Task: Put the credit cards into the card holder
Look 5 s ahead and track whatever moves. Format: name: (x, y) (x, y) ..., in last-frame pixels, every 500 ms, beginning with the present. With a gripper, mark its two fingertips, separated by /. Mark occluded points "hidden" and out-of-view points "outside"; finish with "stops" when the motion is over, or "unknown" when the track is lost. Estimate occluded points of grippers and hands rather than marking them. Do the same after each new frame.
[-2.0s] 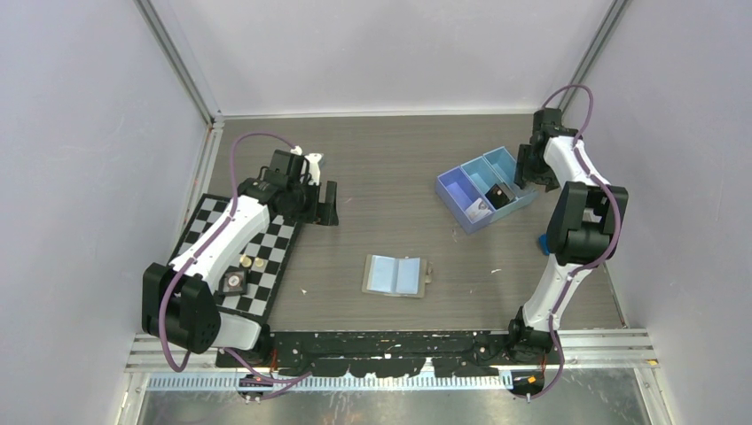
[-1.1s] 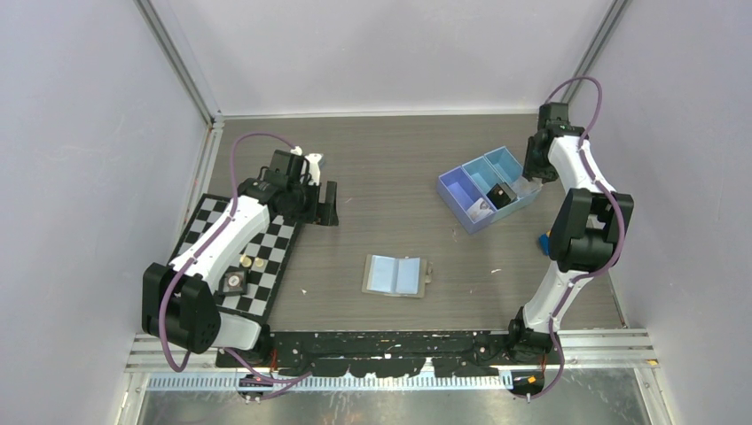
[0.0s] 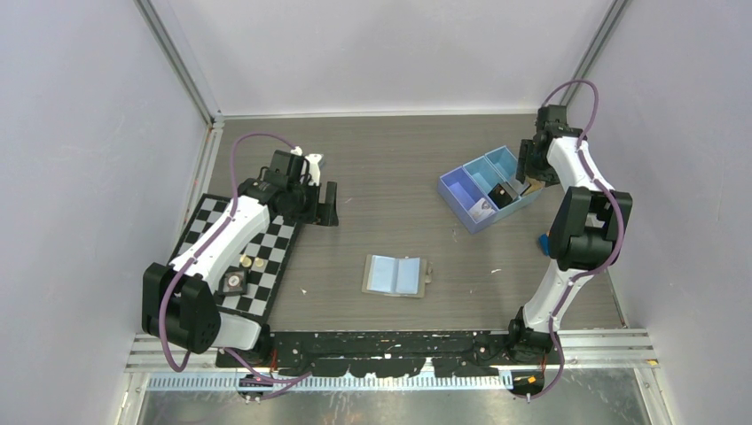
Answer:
robot's right gripper: (525, 182)/(547, 185) (521, 187)/(545, 189) (530, 183)/(554, 184) (535, 178)/(553, 179) (540, 178)/(547, 178) (541, 178)/(541, 178) (527, 171)/(539, 173) (519, 166)/(533, 165) (516, 167)/(527, 165) (516, 167)/(525, 165) (512, 166)/(519, 164)

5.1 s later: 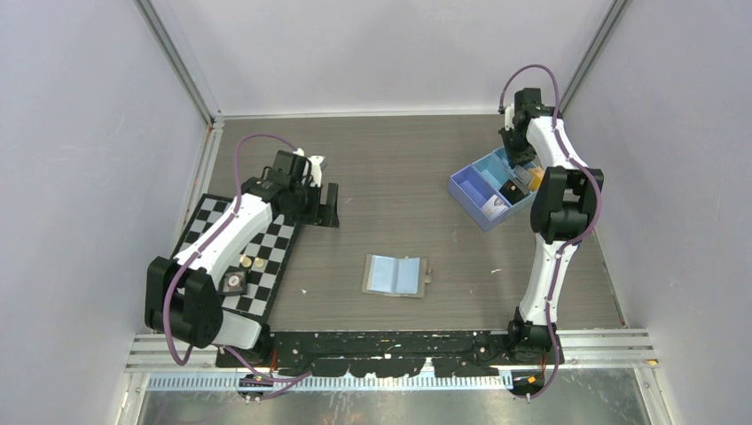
silver-white credit card: (523, 174) (521, 175) (533, 156) (513, 159) (435, 200) (407, 233) (391, 253) (389, 240) (389, 229) (397, 229) (404, 258)
robot's left gripper: (311, 221)/(338, 224) (311, 221)/(338, 224) (311, 221)/(338, 224) (320, 222)/(344, 226) (355, 233)/(371, 246) (374, 248)/(385, 266) (388, 264)/(388, 265) (390, 252)/(390, 252) (394, 236)/(394, 236) (390, 236)/(397, 237) (361, 260)/(381, 261)
robot's right gripper: (512, 167)/(517, 166) (518, 167)/(518, 167) (535, 142)/(535, 142) (515, 146)/(515, 146) (433, 175)/(433, 175) (385, 227)/(385, 227) (380, 235)/(386, 232) (397, 218)/(410, 218) (390, 218)/(395, 221) (395, 221)/(395, 221) (409, 253)/(409, 253)

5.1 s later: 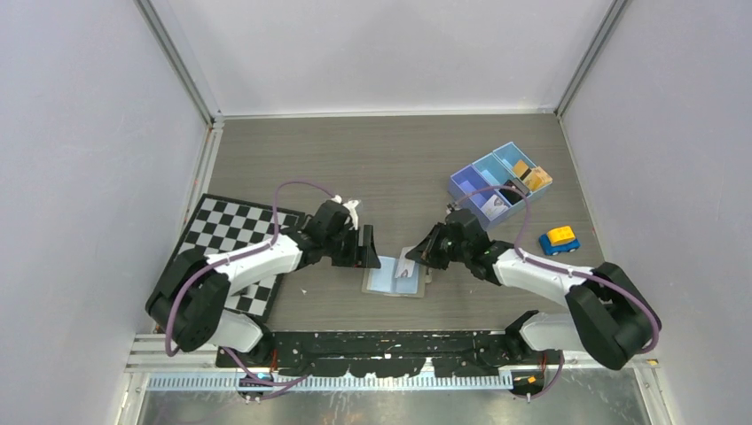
silver-white credit card: (405, 264) (403, 268) (401, 272) (400, 275) (399, 276) (397, 278) stops
robot's left gripper: (359, 263)/(380, 264) (360, 268)/(374, 269) (364, 269)/(369, 269) stops
robot's right gripper: (408, 256)/(408, 256) (404, 262)/(404, 262) (404, 265)/(404, 265) (400, 265)/(400, 265) (399, 267)/(399, 267) (399, 270)/(399, 270) (399, 271)/(399, 271) (394, 271)/(394, 271) (393, 269)/(396, 272) (409, 274)/(419, 279) (404, 279)/(410, 282)

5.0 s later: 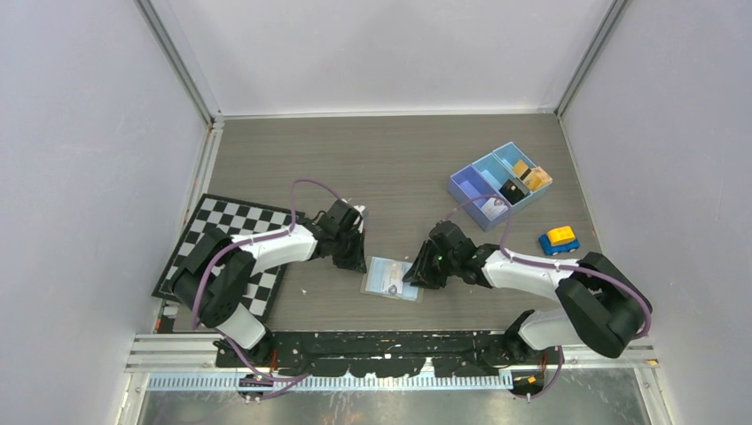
silver-white credit card: (392, 279) (386, 277) (379, 275) (372, 274) stops
robot's left gripper: (364, 269)/(365, 269) (364, 269)/(365, 269) (363, 270)/(364, 270) (351, 266)/(356, 266) (322, 220)/(349, 223) (307, 220)/(336, 227) stops
robot's right gripper: (404, 279)/(411, 283) (394, 275)/(397, 277) (386, 273)/(392, 275) (418, 239)/(439, 244) (491, 181)/(521, 189) (504, 187)/(533, 184) (512, 194)/(537, 190) (521, 190)/(539, 188) (511, 192)/(534, 188) (520, 191)/(535, 188) (525, 190)/(530, 189)

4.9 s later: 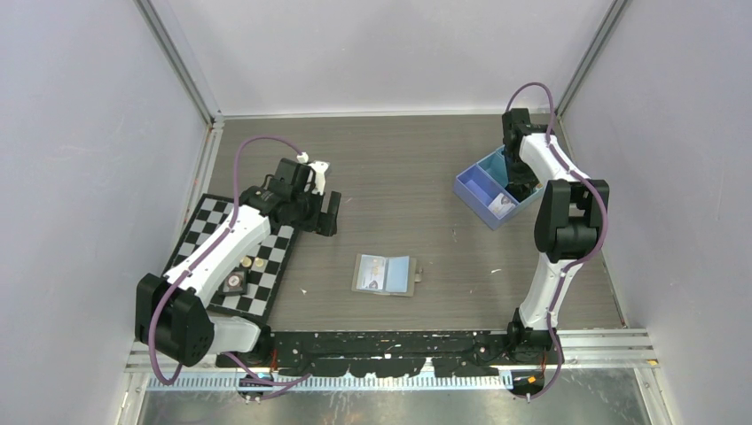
robot's right gripper: (524, 190)/(531, 189) (522, 187)/(522, 187) (515, 177)/(515, 177) (525, 181)/(532, 180) (521, 186)/(530, 185) (518, 186)/(527, 185) (516, 186)/(524, 186) (508, 188)/(515, 187) (503, 190)/(511, 188) (504, 187)/(516, 185) (514, 193)/(520, 193)

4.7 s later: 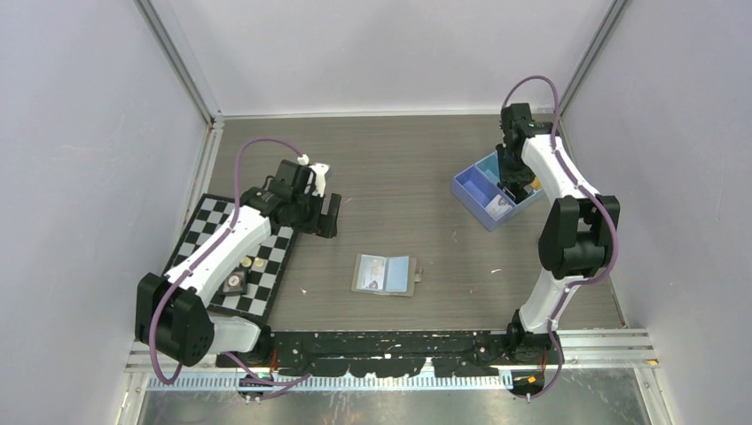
black credit card: (517, 190) (517, 190) (517, 190) (517, 190) (517, 190) (517, 188) (516, 187) (517, 183) (518, 178) (517, 172) (509, 161)
robot's left gripper: (307, 225)/(336, 232) (307, 225)/(336, 232) (307, 225)/(336, 232) (307, 225)/(336, 232) (307, 225)/(336, 232) (307, 225)/(336, 232) (307, 225)/(336, 233) (307, 226)/(336, 233) (307, 226)/(336, 233) (321, 215)/(347, 223) (374, 172)/(397, 182)
robot's right gripper: (510, 187)/(520, 186) (513, 194)/(519, 193) (513, 198)/(517, 198) (514, 199)/(516, 199) (514, 199)/(514, 199) (514, 195)/(515, 195) (511, 195)/(513, 195) (512, 193)/(512, 193) (514, 184)/(514, 184) (517, 177)/(517, 177) (505, 166)/(505, 166)

